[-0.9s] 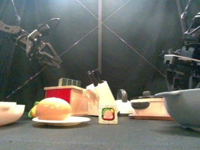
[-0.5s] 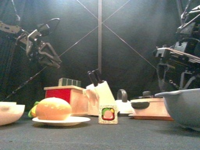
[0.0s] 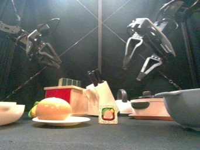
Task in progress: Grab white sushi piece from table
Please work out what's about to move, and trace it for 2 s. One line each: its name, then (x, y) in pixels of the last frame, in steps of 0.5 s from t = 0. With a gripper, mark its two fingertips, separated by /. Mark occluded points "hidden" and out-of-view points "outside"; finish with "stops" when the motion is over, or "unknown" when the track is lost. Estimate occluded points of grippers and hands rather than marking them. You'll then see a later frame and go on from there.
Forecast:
right gripper: (125, 69)/(138, 80) (117, 85)/(128, 90) (111, 99)/(118, 99) (107, 108)/(114, 106) (104, 116)/(109, 113)

